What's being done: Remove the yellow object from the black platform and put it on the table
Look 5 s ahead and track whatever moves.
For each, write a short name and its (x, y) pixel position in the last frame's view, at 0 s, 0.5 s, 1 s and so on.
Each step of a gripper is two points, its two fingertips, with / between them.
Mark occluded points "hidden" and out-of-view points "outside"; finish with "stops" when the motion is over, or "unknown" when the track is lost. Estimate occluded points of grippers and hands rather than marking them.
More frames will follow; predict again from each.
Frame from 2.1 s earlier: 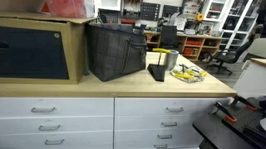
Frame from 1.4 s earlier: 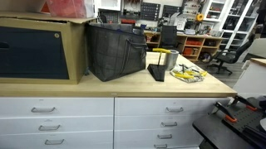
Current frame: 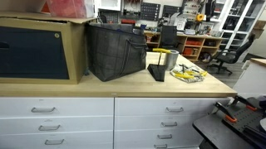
gripper: (211, 17)/(208, 21) (190, 19)/(189, 23) (179, 24)/(181, 28) (177, 30)/(180, 33) (176, 30)/(179, 33) (168, 39)/(170, 43) (164, 48)/(168, 50) (164, 48)/(168, 50) (164, 48)/(168, 50) (165, 48)/(169, 50) (163, 49)/(167, 52)

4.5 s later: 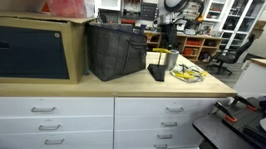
yellow T-handle hex key: (161, 54) (161, 54) (161, 54) (161, 54) (160, 50) (167, 50) (175, 51) (184, 51) (192, 53) (199, 54) (204, 61)
gripper: (165, 48)/(169, 50) (163, 49)/(167, 52) (161, 53)/(163, 56) (161, 53)/(161, 54) (161, 50)/(161, 51) (164, 45)/(164, 45) (176, 47)/(177, 48) (184, 50)/(185, 51) (187, 54)/(188, 55) (197, 51)/(198, 53) (205, 58)/(206, 60)

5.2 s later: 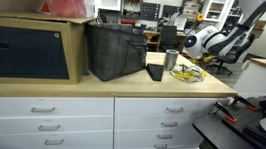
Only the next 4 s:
yellow T-handle hex key: (202, 63) (193, 64) (190, 67) (188, 71) stops
gripper: (202, 61)/(203, 63) (192, 60)/(193, 62) (189, 59)/(194, 66) (184, 59)/(193, 64) (184, 52)/(192, 55) (184, 45)/(186, 48) (187, 42)/(182, 43) (189, 43)/(179, 43) (189, 47)/(176, 46)

